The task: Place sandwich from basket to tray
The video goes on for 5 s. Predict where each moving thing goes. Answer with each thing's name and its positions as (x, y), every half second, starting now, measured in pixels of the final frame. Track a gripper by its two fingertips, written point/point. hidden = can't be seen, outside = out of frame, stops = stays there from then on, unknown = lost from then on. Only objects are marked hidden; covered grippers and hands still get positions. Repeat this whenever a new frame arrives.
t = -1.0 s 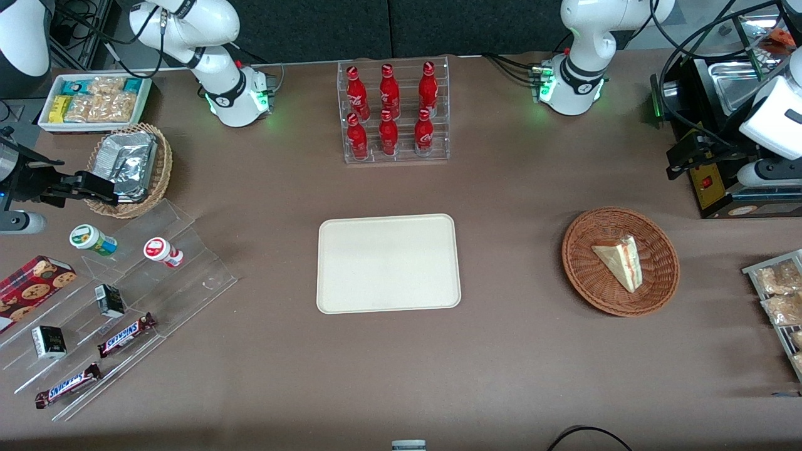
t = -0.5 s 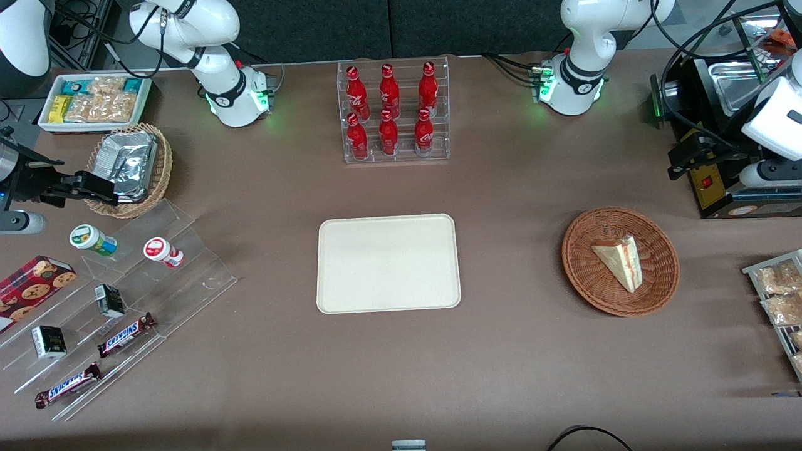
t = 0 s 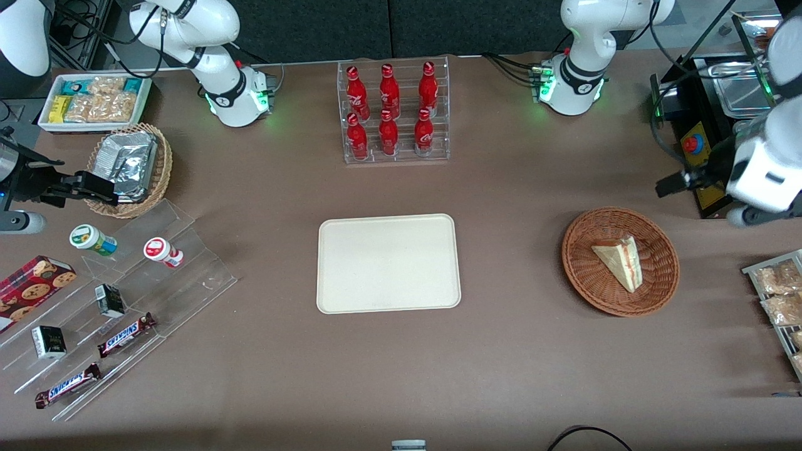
triangular sandwich: (620, 262) (620, 262) (620, 262) (620, 262) (623, 265) (611, 258) (535, 249) (462, 244) (409, 255) (397, 260) (396, 263)
gripper: (659, 193)/(704, 179) (636, 237)/(674, 220) (620, 254)/(652, 238) (609, 262)/(639, 246) (614, 264)/(626, 258) (615, 257)/(624, 251) (532, 247)/(538, 243) (452, 229)/(458, 226) (397, 243)/(403, 242) (391, 247)/(397, 247) (394, 255)/(400, 255)

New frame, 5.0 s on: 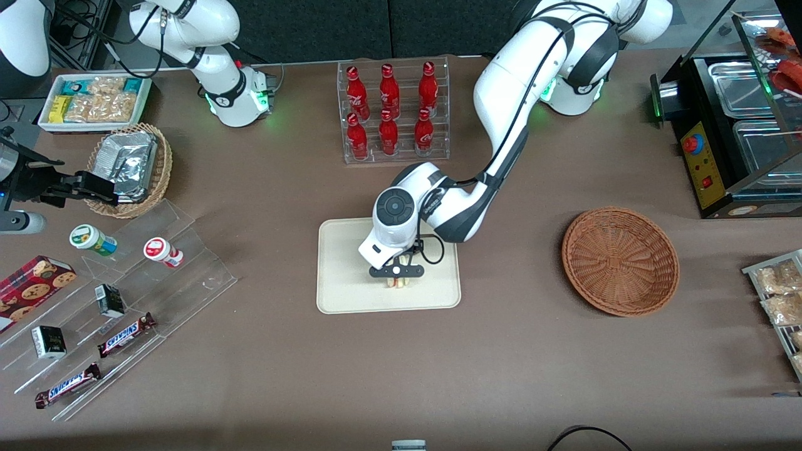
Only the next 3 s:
gripper: (394, 255)/(400, 254) (385, 259)/(407, 258) (424, 262)/(462, 259) (523, 251)/(563, 251) (622, 221)/(666, 222) (682, 192)/(732, 190) (693, 179)/(746, 179)

